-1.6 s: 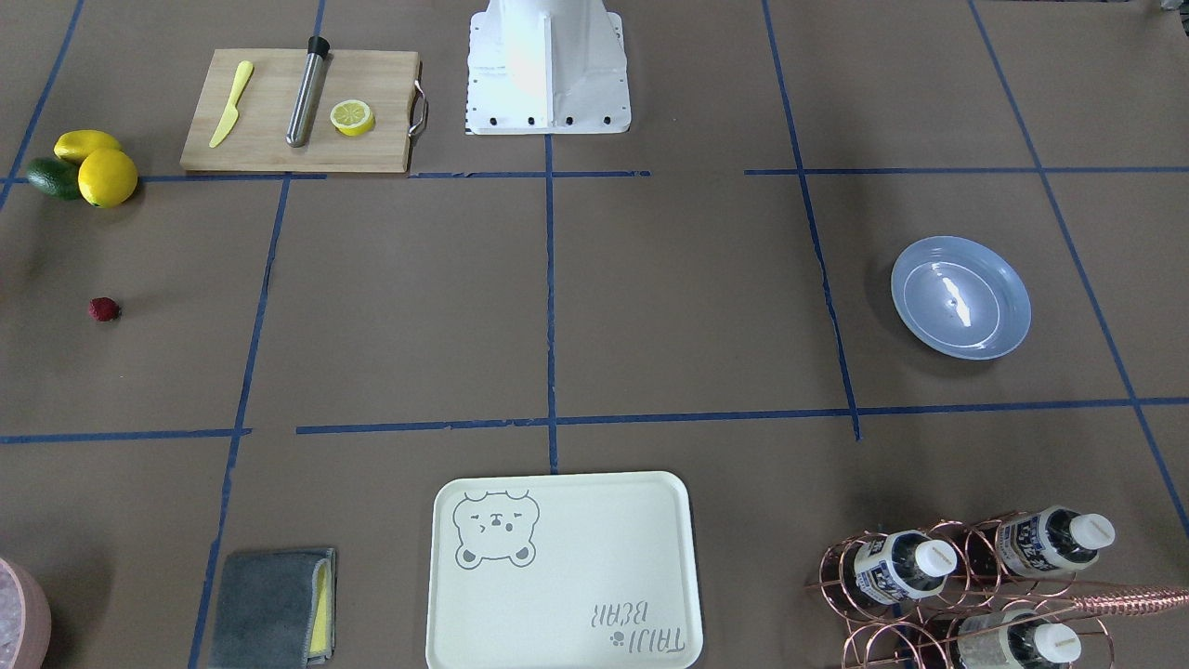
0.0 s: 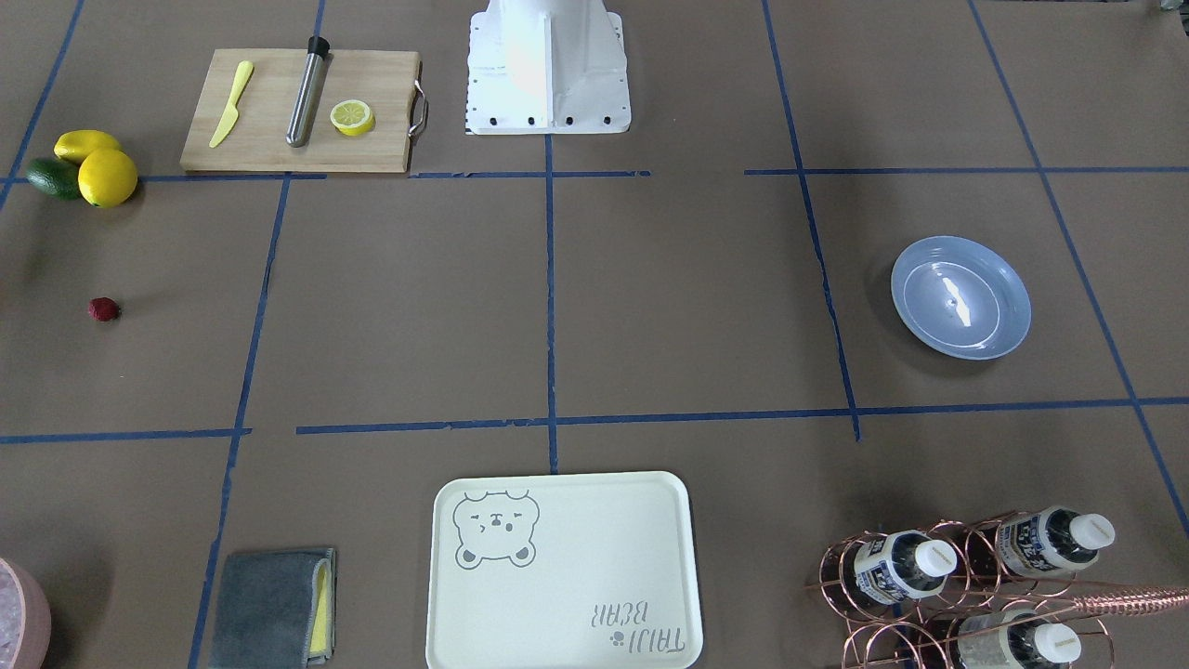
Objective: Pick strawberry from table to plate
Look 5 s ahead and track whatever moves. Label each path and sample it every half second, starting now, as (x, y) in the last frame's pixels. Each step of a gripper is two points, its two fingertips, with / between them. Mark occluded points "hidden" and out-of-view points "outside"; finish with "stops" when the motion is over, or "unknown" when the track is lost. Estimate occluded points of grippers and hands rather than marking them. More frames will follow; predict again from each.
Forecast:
blue plate: (960, 297) (960, 297) (960, 297) (960, 297) (960, 297) (960, 297) (960, 297) (960, 297) (960, 297) (899, 293) (784, 284)
robot's left gripper: outside outside (1157, 269)/(1092, 249) (1082, 282)/(1027, 268) (1055, 293)/(1007, 282) (1045, 301)/(1007, 292) (1040, 306)/(1004, 298) (1038, 313)/(1002, 304) (1032, 314)/(1003, 307) (1017, 312)/(1014, 312) (975, 312)/(972, 312)

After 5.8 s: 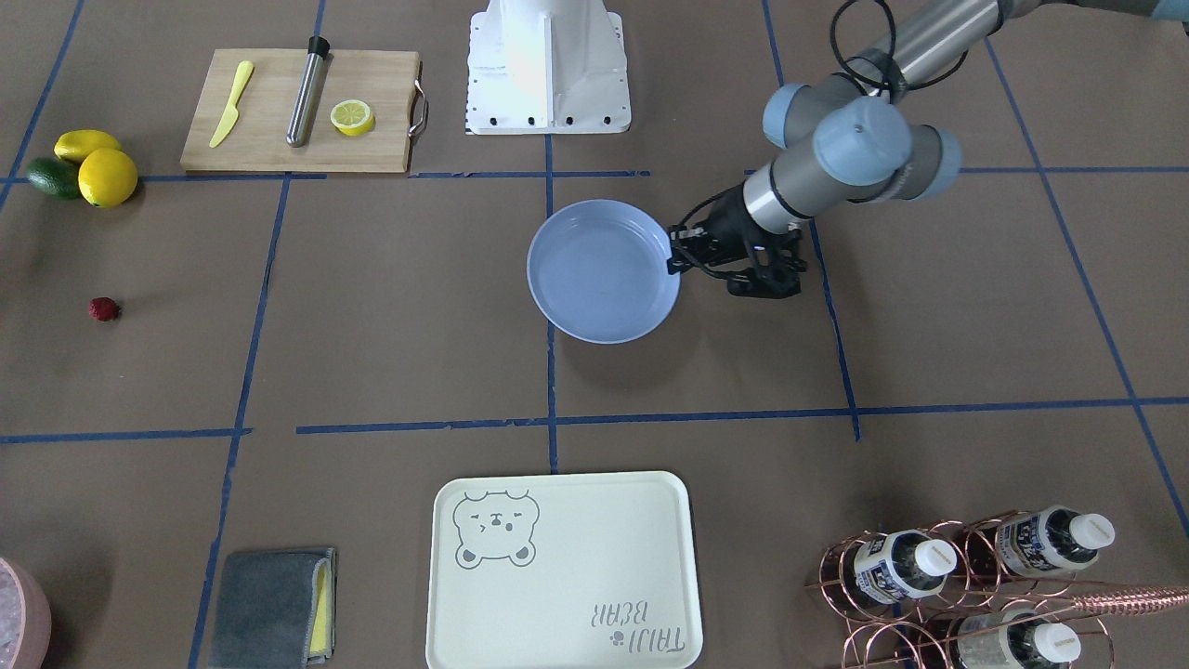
blue plate: (604, 271) (581, 271) (558, 271) stops
robot's left gripper: (677, 270)/(674, 270) (605, 263)/(602, 263) (608, 265)/(605, 265) (613, 268)/(610, 268) (622, 267)/(613, 266) (640, 266)/(602, 262) (643, 266)/(603, 262) (688, 282)/(648, 277) (729, 283)/(689, 278) stops
robot's right gripper: outside outside outside outside outside outside (46, 249)/outside (108, 278)/(38, 285) (129, 291)/(63, 295) (139, 307)/(79, 311) (124, 311)/(94, 313)

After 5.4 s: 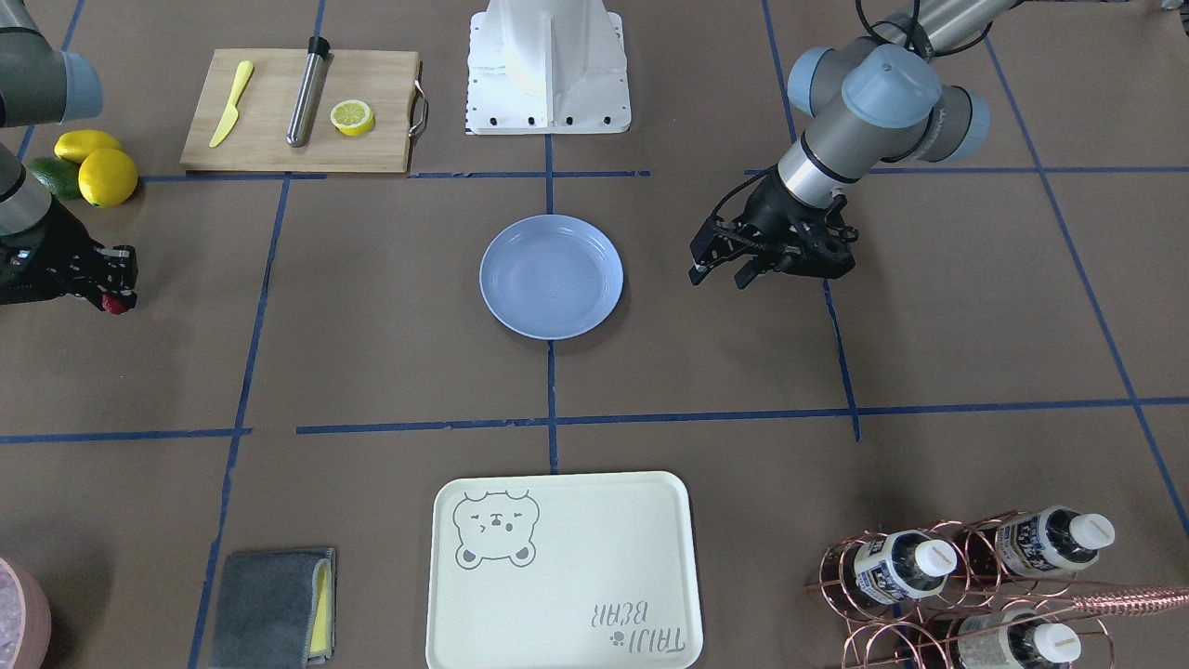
red strawberry: (113, 303) (285, 277) (419, 259) (466, 262) (513, 265) (549, 268) stops
robot's left gripper: (735, 284)/(693, 280) (750, 282)/(708, 276) (826, 276)/(781, 266) (953, 264)/(903, 249) (1000, 261)/(947, 246) (1002, 261)/(948, 245) (1002, 260)/(947, 244) (1002, 261)/(947, 245) (1004, 261)/(950, 245) (1064, 253)/(1004, 232) outside/(1155, 229)
robot's right gripper: (131, 305)/(107, 307) (265, 290)/(242, 292) (468, 254)/(447, 253) (553, 263)/(532, 260) (562, 272)/(541, 268) (562, 275)/(542, 272) (560, 279)/(539, 275) (563, 280)/(534, 276) (569, 277)/(508, 267) (417, 257)/(349, 251) (137, 244)/(52, 249)

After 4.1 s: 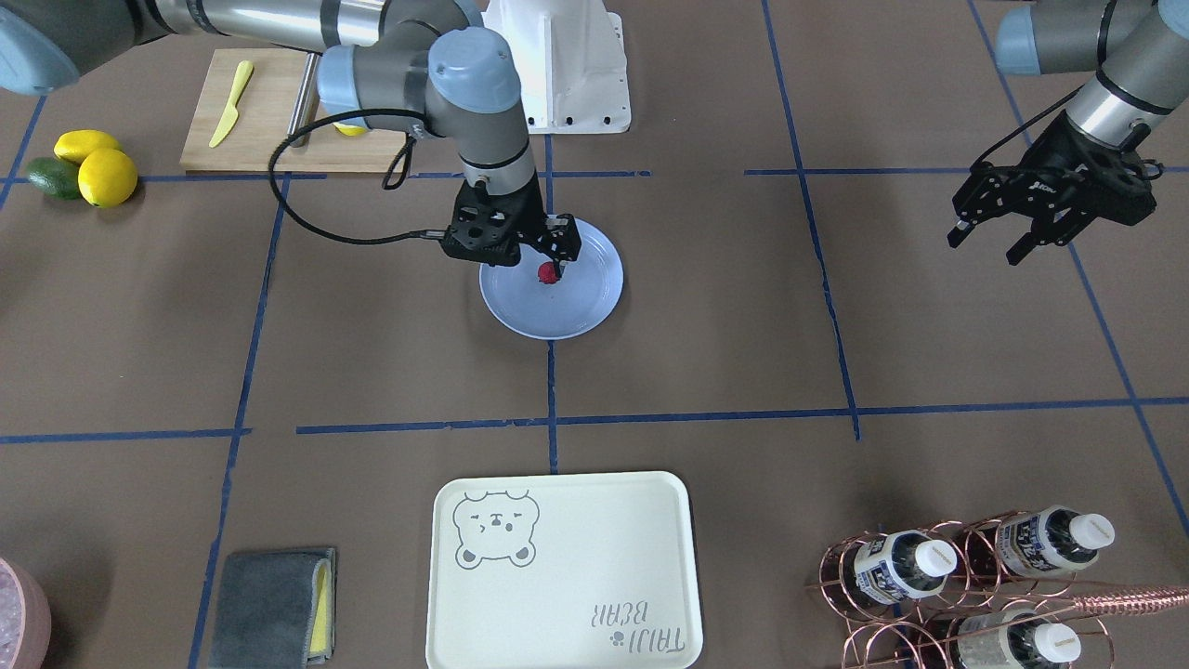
robot's left gripper: (1007, 261)/(952, 244) (1093, 252)/(1029, 229) outside/(1179, 230) outside outside outside outside outside outside outside outside
robot's right gripper: (556, 276)/(495, 266) (372, 255)/(301, 251) (81, 242)/outside outside outside outside outside stops

